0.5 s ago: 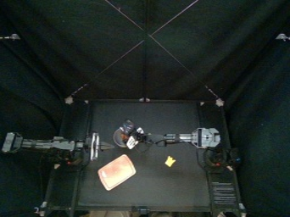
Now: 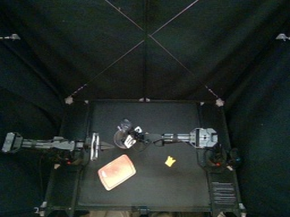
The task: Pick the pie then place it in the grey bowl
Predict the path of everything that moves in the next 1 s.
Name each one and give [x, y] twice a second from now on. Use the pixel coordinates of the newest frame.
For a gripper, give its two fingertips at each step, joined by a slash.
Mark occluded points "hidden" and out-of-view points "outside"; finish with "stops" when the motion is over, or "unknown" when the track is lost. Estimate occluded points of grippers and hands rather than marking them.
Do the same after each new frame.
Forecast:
right gripper: [122, 141]/[125, 137] [122, 142]/[128, 135] [136, 151]/[140, 142]

